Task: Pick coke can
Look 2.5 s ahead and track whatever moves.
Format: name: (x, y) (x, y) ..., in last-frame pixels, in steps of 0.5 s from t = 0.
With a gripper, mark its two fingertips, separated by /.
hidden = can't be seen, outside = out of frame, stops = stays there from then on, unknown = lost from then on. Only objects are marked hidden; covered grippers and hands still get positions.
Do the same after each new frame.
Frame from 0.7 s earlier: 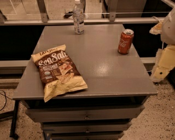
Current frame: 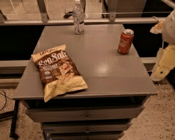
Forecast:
robot gripper: (154, 79)/(151, 31) (151, 73)/(155, 33) (141, 64)/(152, 33) (131, 54)/(144, 30) (124, 48)/(137, 31) (120, 45)/(131, 32)

